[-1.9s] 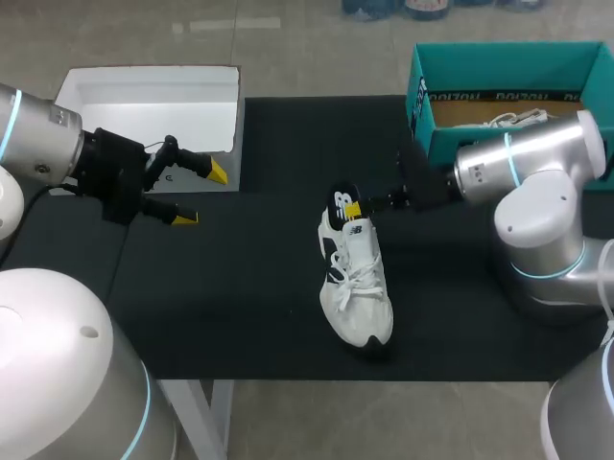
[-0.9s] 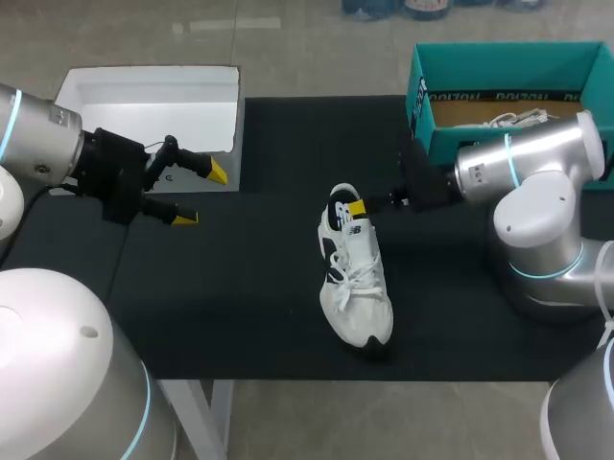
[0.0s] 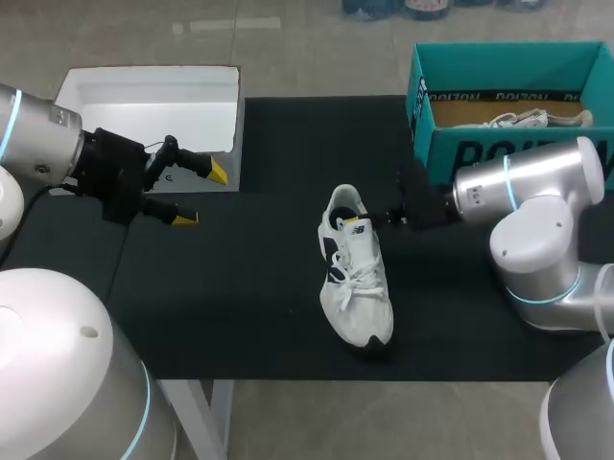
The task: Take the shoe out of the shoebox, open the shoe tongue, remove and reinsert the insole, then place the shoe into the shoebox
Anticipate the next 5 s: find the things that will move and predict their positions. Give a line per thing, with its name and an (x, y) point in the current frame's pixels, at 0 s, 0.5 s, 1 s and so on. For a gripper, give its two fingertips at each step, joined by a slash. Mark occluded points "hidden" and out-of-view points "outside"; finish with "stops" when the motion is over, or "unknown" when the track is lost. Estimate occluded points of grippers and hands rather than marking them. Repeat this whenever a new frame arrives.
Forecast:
robot's right gripper: (347, 227)/(351, 226) (339, 214)/(358, 207) (347, 197)/(371, 189) (343, 198)/(375, 187) (341, 195)/(376, 183) (338, 197)/(377, 188) (331, 205)/(373, 202) (339, 198)/(362, 196) (347, 219)/(347, 219) (341, 241)/(342, 241) (336, 234)/(336, 234)

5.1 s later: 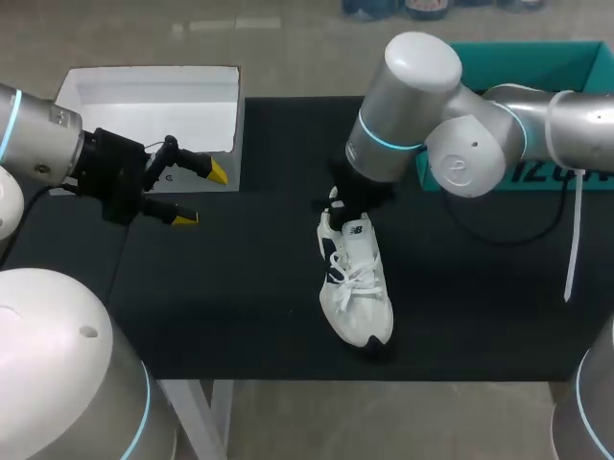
robot's right gripper: (337, 235)/(337, 235) (341, 239)/(341, 239) (348, 229)/(349, 229) (345, 239)/(349, 239) (333, 244)/(358, 242) (327, 226)/(355, 223) (329, 217)/(375, 210) (365, 242)/(384, 240) (367, 246)/(367, 246) (367, 238)/(367, 238) (374, 227)/(374, 227)

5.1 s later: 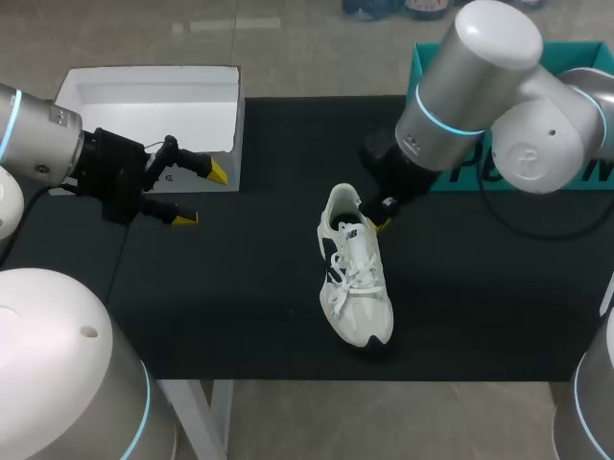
white sneaker: (356, 271) (356, 271) (356, 271) (356, 271) (356, 271) (356, 271) (356, 271) (356, 271) (357, 267) (361, 244) (366, 222)
black insole: (356, 278) (356, 278) (356, 278) (356, 278) (356, 278) (356, 278) (356, 278) (356, 278) (357, 273) (362, 251) (367, 228)
robot's right gripper: (373, 228)/(375, 227) (357, 235)/(384, 217) (359, 241)/(387, 212) (368, 241)/(376, 199) (364, 218)/(359, 178) (343, 205)/(343, 169) (341, 208)/(343, 174) (345, 216)/(346, 183) (345, 211)/(346, 189) (345, 203)/(346, 200) (348, 180)/(349, 177)

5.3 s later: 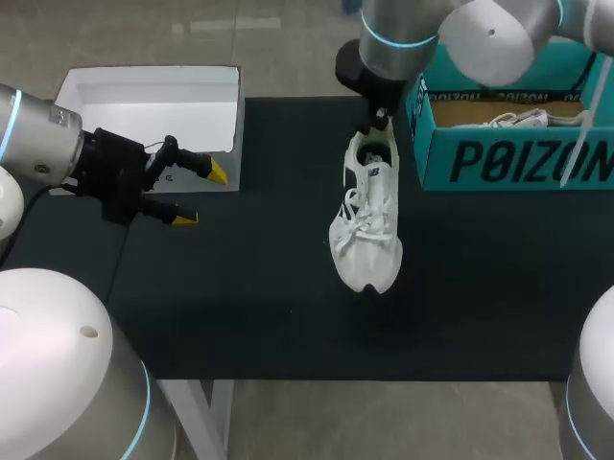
white sneaker: (368, 208) (389, 171) (382, 167) (379, 147) (430, 105) (465, 82) (488, 71) (511, 60) (517, 63) (521, 67) (520, 73)
black insole: (369, 215) (390, 178) (384, 174) (381, 154) (429, 113) (463, 90) (487, 80) (510, 69) (516, 71) (519, 74) (518, 80)
robot's right gripper: (380, 127)/(383, 124) (415, 93)/(418, 90) (412, 92)/(415, 89) (423, 74)/(427, 71) (494, 49)/(498, 48) (521, 39)/(525, 39) (546, 26)/(551, 26) (594, 35)/(598, 35) (600, 47)/(604, 48) (596, 51)/(600, 52) (589, 60)/(593, 61)

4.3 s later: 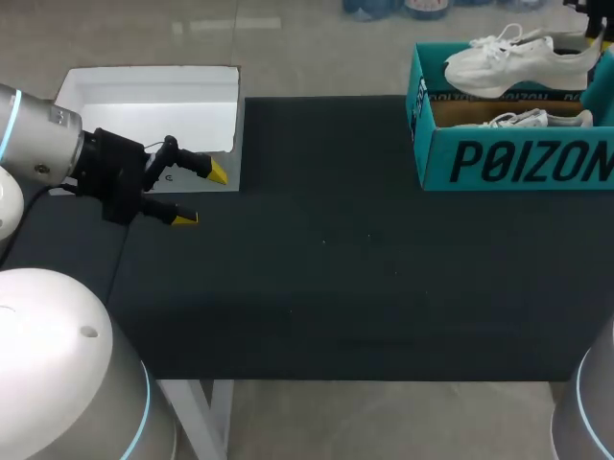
white sneaker: (521, 64) (521, 70) (520, 76) (518, 84) (516, 92) (513, 100) stops
robot's right gripper: (597, 47)/(601, 48) (591, 58)/(595, 58) (591, 61)/(595, 62) (588, 69)/(592, 70) (584, 85)/(588, 86) (581, 92)/(584, 93) (578, 99)/(581, 100) (564, 89)/(587, 97) (545, 72)/(586, 84) (537, 76)/(582, 88) (530, 88)/(576, 100)

